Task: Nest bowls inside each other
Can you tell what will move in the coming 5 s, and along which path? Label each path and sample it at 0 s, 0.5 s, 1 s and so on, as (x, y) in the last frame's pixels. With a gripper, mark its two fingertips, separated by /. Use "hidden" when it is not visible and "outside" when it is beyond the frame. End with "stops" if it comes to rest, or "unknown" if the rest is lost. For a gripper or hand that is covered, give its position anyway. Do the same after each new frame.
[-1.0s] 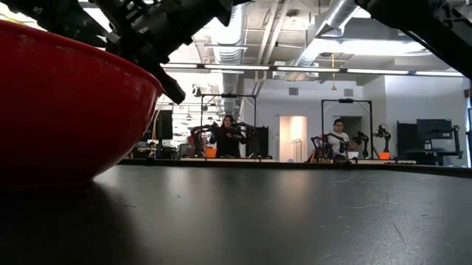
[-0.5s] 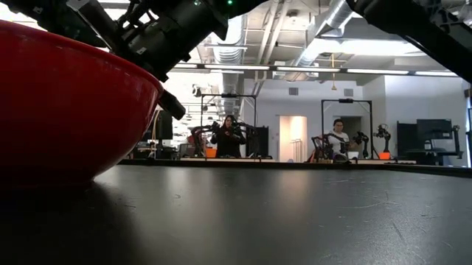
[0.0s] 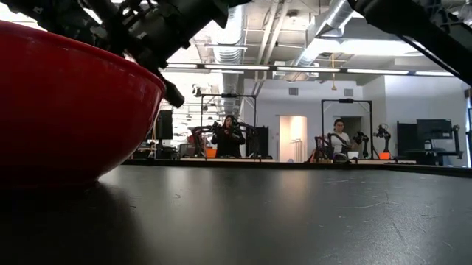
left gripper: (108, 33)/(107, 44) (108, 33)/(107, 44) (108, 33)/(107, 44) (108, 33)/(107, 44) (108, 33)/(107, 45) (109, 41)/(107, 52) (109, 61)/(107, 70) (110, 81)/(108, 87) (111, 93)/(108, 98) stops
right gripper: (72, 78)/(93, 99) outside outside outside outside (332, 33)/(330, 48) (342, 58)/(341, 68) (352, 83)/(353, 89) (359, 101)/(360, 104) (361, 106)/(361, 108) (361, 106)/(361, 109)

